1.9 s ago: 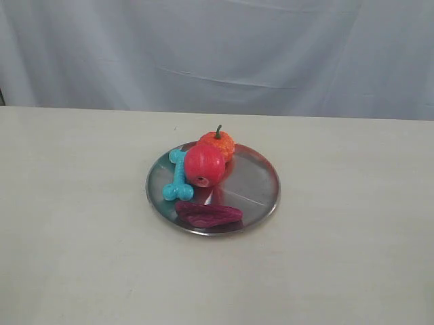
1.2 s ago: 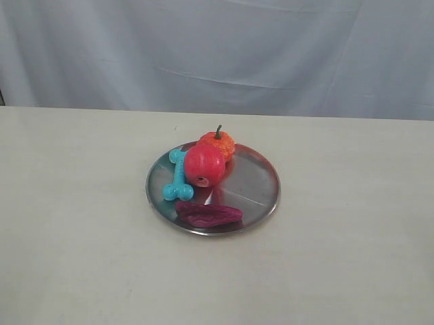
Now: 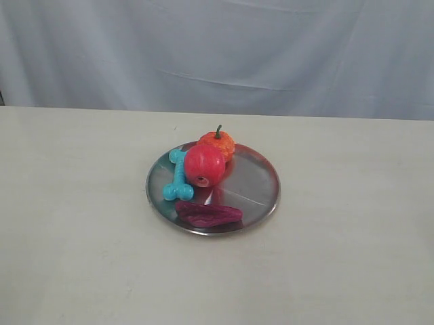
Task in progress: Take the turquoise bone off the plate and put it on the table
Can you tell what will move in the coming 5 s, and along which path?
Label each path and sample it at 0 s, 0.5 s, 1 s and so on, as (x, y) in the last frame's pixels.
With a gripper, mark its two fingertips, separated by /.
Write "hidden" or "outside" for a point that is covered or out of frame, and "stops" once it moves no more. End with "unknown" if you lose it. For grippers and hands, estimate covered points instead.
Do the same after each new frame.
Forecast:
turquoise toy bone: (178, 176) (178, 176) (178, 176) (178, 176) (178, 176) (178, 176) (178, 176) (179, 176) (182, 175) (184, 171) (219, 122)
red apple: (204, 165) (204, 165) (204, 165) (204, 165) (204, 165) (204, 165) (206, 165) (229, 164) (256, 165) (249, 167) (228, 173)
purple sweet potato: (207, 215) (207, 215) (207, 215) (207, 215) (207, 215) (207, 215) (207, 215) (207, 215) (213, 212) (218, 210) (218, 210)
robot's right gripper: outside outside outside (220, 76)/(220, 75) (158, 162)/(185, 149) (152, 169)/(179, 162) (127, 161)/(153, 155) (170, 168)/(194, 162) (172, 173)/(189, 170) (174, 169)/(190, 165) (181, 92)/(200, 89)

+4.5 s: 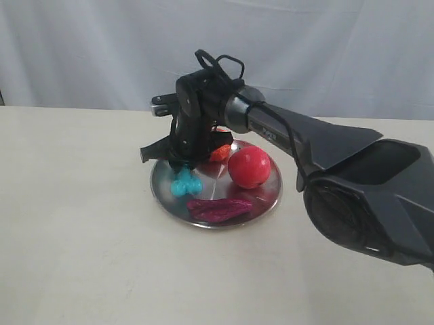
turquoise toy bone: (184, 171) (219, 122) (253, 73) (335, 119) (344, 175) (325, 214) (322, 221) stops
red apple: (249, 167) (228, 173) (207, 179) stops
robot's right gripper: (174, 169)/(190, 165) (181, 92)/(200, 89) (238, 68)/(258, 62) (342, 109)/(362, 109) (343, 165)/(362, 168) (314, 215)/(331, 218) (304, 194)/(331, 197) (374, 43)/(375, 43) outside stops

